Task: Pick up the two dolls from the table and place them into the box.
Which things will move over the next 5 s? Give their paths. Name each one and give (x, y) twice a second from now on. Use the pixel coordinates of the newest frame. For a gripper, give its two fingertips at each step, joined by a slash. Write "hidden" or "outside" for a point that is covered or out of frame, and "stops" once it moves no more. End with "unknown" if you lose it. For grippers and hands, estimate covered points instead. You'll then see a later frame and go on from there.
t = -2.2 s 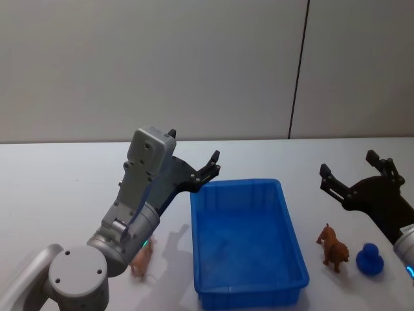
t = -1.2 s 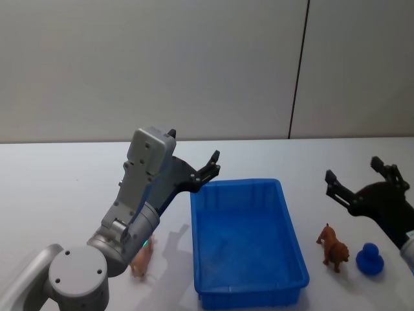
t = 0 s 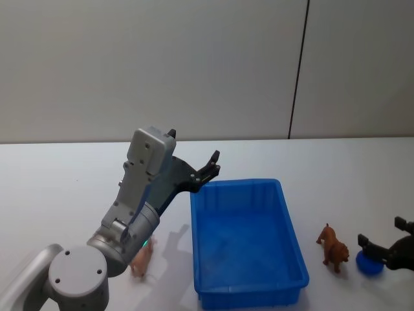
blue toy duck: (370, 260) (370, 260) (370, 260) (368, 257) (366, 238) (359, 203) (323, 186) (283, 199) (267, 245) (265, 260) (265, 260)
robot's right gripper: (360, 240)/(395, 223) (358, 260)/(389, 242) (355, 274)/(384, 256) (359, 272)/(376, 261) (361, 257)/(374, 249) (355, 216)/(366, 208) (321, 193)/(328, 186) (280, 216)/(286, 207) (258, 236)/(276, 212) (265, 236)/(290, 206) (305, 233)/(333, 207)

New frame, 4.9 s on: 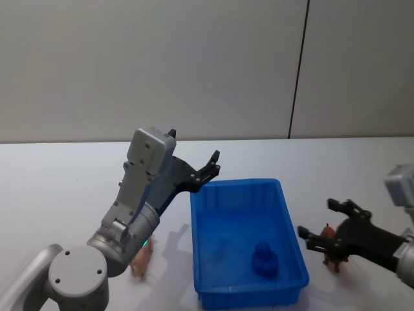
brown toy lion: (333, 248) (333, 248) (333, 248) (333, 247) (329, 234) (325, 222) (295, 204) (250, 227) (230, 232) (226, 233) (226, 233)
robot's right gripper: (299, 233)/(327, 206) (328, 242)/(356, 217) (331, 256)/(358, 230) (327, 257)/(350, 235) (328, 257)/(339, 246) (324, 235)/(335, 223) (298, 199)/(309, 185) (259, 207)/(273, 186) (255, 219)/(279, 185) (287, 226)/(312, 195) (307, 235)/(332, 205)

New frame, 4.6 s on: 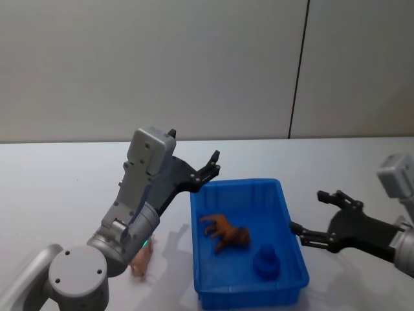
brown toy lion: (226, 233) (226, 233) (226, 233) (226, 233) (226, 233) (226, 233) (226, 233) (226, 233) (226, 233) (231, 230) (235, 228)
pink toy pig: (142, 249) (142, 249) (142, 249) (142, 249) (142, 249) (142, 249) (141, 246) (147, 228) (172, 199) (206, 215) (218, 234)
robot's left gripper: (174, 131)/(215, 152) (171, 134)/(213, 155) (152, 164)/(193, 184) (127, 211)/(168, 228) (114, 238)/(154, 253) (116, 244)/(154, 259) (127, 243)/(150, 252) (135, 231)/(149, 237) (162, 192)/(177, 199) (195, 180)/(213, 191) (199, 170)/(235, 191)
robot's right gripper: (294, 229)/(319, 198) (308, 236)/(333, 206) (313, 238)/(338, 209) stops

